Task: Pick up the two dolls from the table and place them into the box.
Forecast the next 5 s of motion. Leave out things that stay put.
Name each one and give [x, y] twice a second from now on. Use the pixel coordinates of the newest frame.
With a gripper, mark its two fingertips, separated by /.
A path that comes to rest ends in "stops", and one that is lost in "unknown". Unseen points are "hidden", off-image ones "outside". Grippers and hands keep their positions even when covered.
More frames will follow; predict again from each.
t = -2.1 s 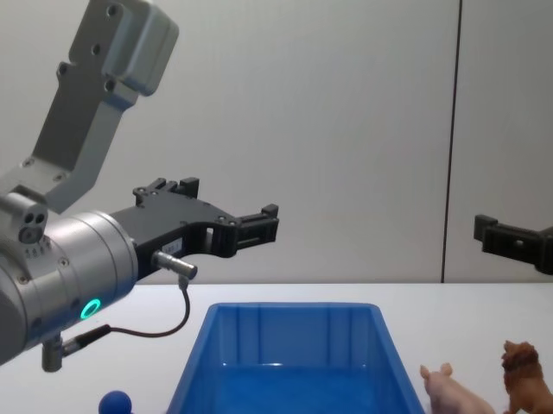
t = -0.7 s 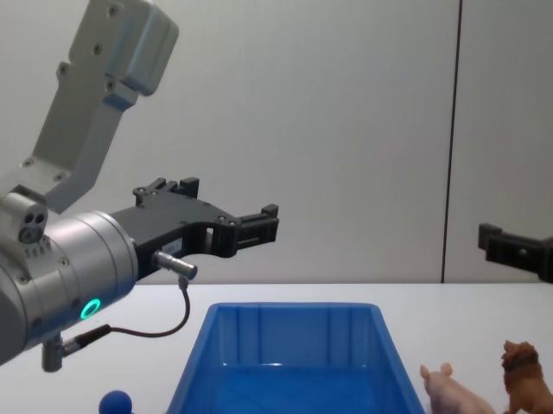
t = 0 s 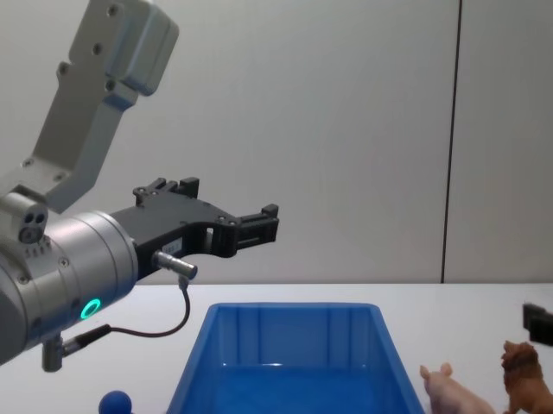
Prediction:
brown toy lion: [532, 388] [532, 388] [532, 388] [530, 377] [525, 359] [486, 285] [383, 327] [292, 381] [261, 394] stops
robot's right gripper: [525, 319]/outside [543, 369]/outside [514, 393]/outside outside [526, 402]/[549, 397] [493, 311]/[517, 306] [388, 272]/[410, 268] [325, 294]/[374, 283] [350, 306]/[424, 288] [416, 330]/[495, 312] [440, 380]/[520, 361]

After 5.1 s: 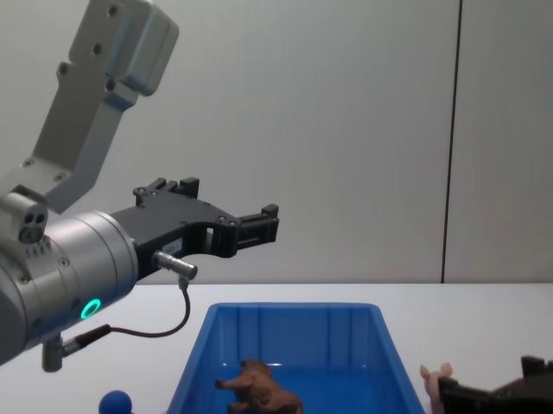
pink toy pig: [459, 399] [459, 399] [457, 387] [436, 335] [383, 316] [333, 380] [334, 393] [335, 406] stops
robot's left gripper: [194, 191]/[267, 218] [194, 191]/[267, 218] [194, 191]/[267, 218] [194, 191]/[267, 218] [194, 191]/[267, 218] [194, 191]/[267, 218] [194, 191]/[267, 218] [194, 191]/[267, 218] [192, 194]/[265, 221] [154, 218]/[228, 241] [112, 256]/[184, 276]
robot's right gripper: [441, 391]/[520, 371] outside/[502, 411] outside [436, 358]/[466, 350] [368, 291]/[397, 284] [307, 288]/[363, 276] [333, 275]/[407, 262] [383, 259]/[461, 249] [402, 254]/[480, 244] [407, 252]/[486, 242] [409, 251]/[488, 241]

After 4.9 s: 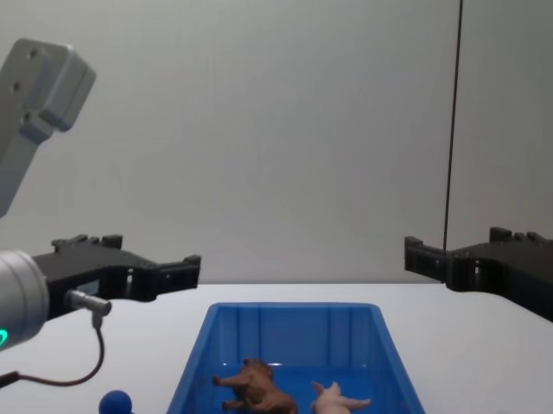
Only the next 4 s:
blue toy figure: [116, 412] [116, 412] [116, 412] [116, 412] [118, 410] [141, 357] [169, 291] [289, 380] [299, 402]
robot's left gripper: [117, 248]/[190, 268] [96, 304]/[165, 323] [83, 355]/[151, 374] [87, 391]/[142, 406] [107, 406]/[130, 412] [121, 366]/[137, 370] [162, 279]/[173, 282] [221, 225]/[253, 236] [241, 206]/[301, 225]

